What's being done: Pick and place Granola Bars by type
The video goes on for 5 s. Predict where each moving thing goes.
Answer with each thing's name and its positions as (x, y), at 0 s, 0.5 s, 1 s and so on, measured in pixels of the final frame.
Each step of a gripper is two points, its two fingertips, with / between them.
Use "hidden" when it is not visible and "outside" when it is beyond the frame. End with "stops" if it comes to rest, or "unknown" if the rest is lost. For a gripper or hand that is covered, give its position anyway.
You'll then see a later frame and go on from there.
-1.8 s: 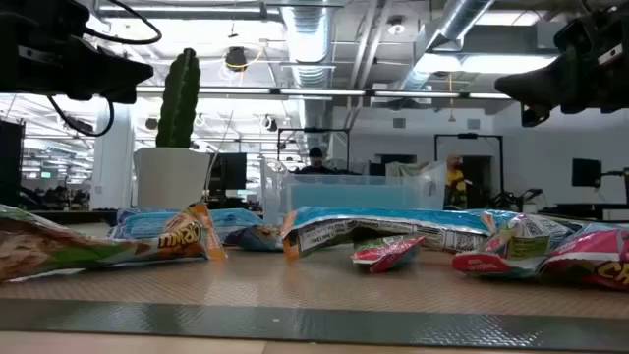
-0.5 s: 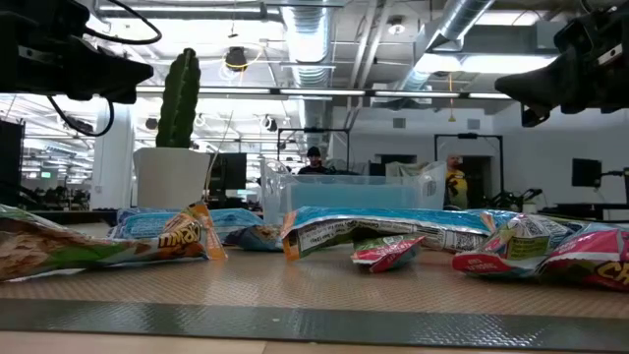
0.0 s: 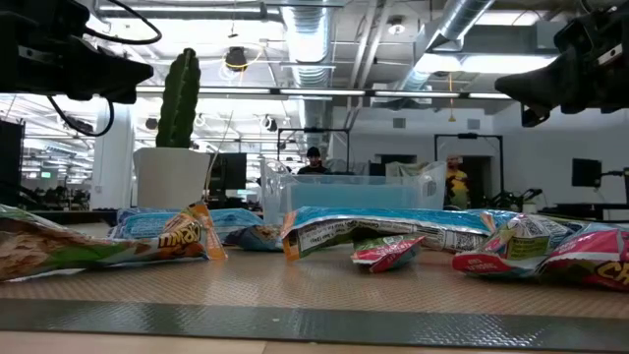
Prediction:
robot's left gripper: (150, 72)/(150, 72) (151, 72)/(151, 72) (150, 64)/(150, 64) (152, 70)/(152, 70) (168, 86)/(168, 83) (190, 102)/(189, 94) (165, 150)/(156, 147) (149, 191)/(135, 193) (162, 210)/(148, 214) (162, 216)/(148, 220) (161, 224)/(147, 229)

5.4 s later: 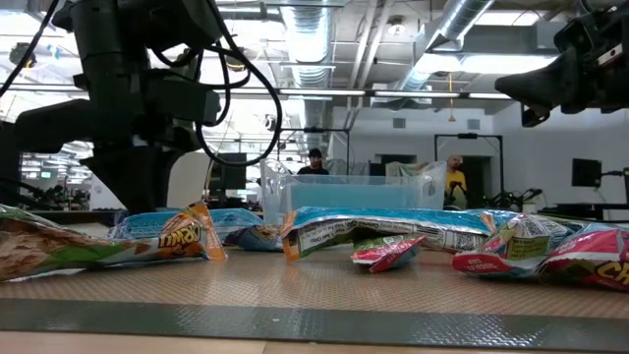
blue and brown granola bar: (172, 220) (176, 207) (217, 122) (242, 81) (289, 72) (328, 111) (347, 159) (345, 159) hidden hidden hidden
robot's left gripper: (159, 225)/(153, 227) (168, 212)/(164, 213) (202, 128)/(201, 127) (228, 87)/(228, 86) (271, 77)/(271, 76) (331, 109)/(330, 108) (330, 157)/(329, 158) (324, 159)/(324, 160) (319, 158)/(316, 161) (267, 116)/(256, 114) (203, 118)/(194, 116)

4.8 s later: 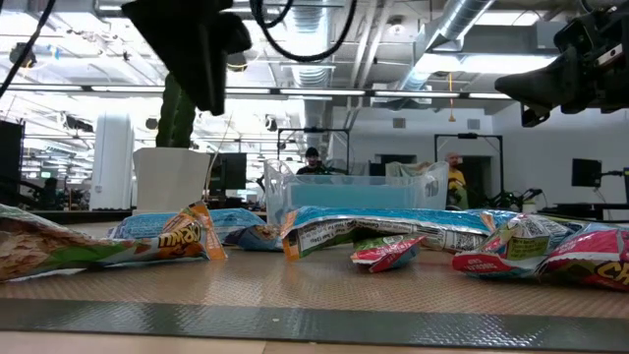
light blue granola bar: (187, 227) (187, 227) (187, 227) (189, 227) (192, 224) (206, 175) (263, 105) (285, 102) (310, 117) (334, 132) (334, 202)
robot's left gripper: (219, 114)/(207, 110) (192, 147)/(185, 148) (176, 230)/(170, 234) (174, 240)/(169, 243) (174, 240)/(172, 242) (194, 177)/(193, 176) (251, 107)/(252, 105) (275, 104)/(276, 103) (317, 107)/(317, 107) (331, 138)/(331, 139) (328, 138)/(326, 141)

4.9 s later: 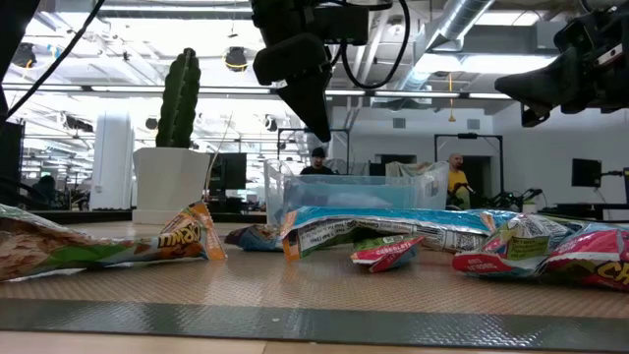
blue granola bar: (281, 237) (281, 237) (281, 237) (281, 237) (281, 237) (281, 237) (281, 237) (281, 237) (285, 235) (296, 162) (307, 78)
robot's left gripper: (328, 138)/(327, 141) (303, 119)/(303, 120) (237, 74)/(237, 71) (237, 73)/(240, 69) (283, 149)/(289, 148) (302, 219)/(311, 227) (297, 224)/(310, 235) (293, 248)/(301, 256) (297, 253)/(299, 255) (302, 182)/(305, 182) (308, 84)/(311, 82)

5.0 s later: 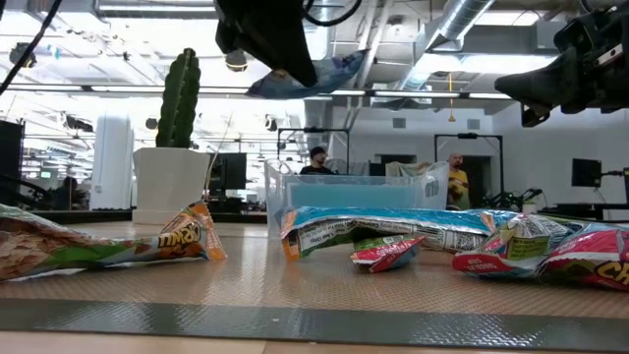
blue granola bar: (307, 78) (321, 107) (326, 130) hidden hidden hidden hidden hidden hidden hidden hidden
robot's left gripper: (308, 84)/(311, 82) (325, 108)/(327, 108) (320, 140)/(319, 141) (318, 137)/(317, 142) (303, 135)/(300, 138) (238, 90)/(229, 85) (121, 79)/(101, 58) (77, 43)/outside (143, 182)/(140, 176) (135, 210)/(130, 204) (122, 257)/(112, 262)

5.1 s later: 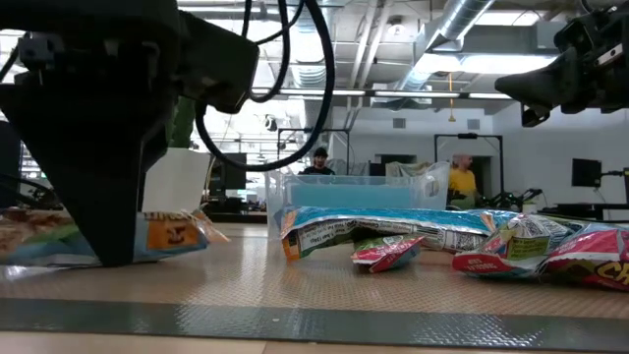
orange and green Chewy granola bar: (93, 239) (94, 235) (108, 232) (138, 242) (138, 242) (138, 242) (136, 239) (136, 237) (222, 141) hidden (311, 2)
robot's left gripper: (125, 259)/(114, 266) (130, 258)/(129, 260) (168, 235)/(167, 236) (204, 158)/(204, 155) (162, 179)/(149, 168) (103, 240)/(62, 245) (121, 258)/(97, 268) (122, 259)/(114, 262) (202, 170)/(200, 167) outside outside

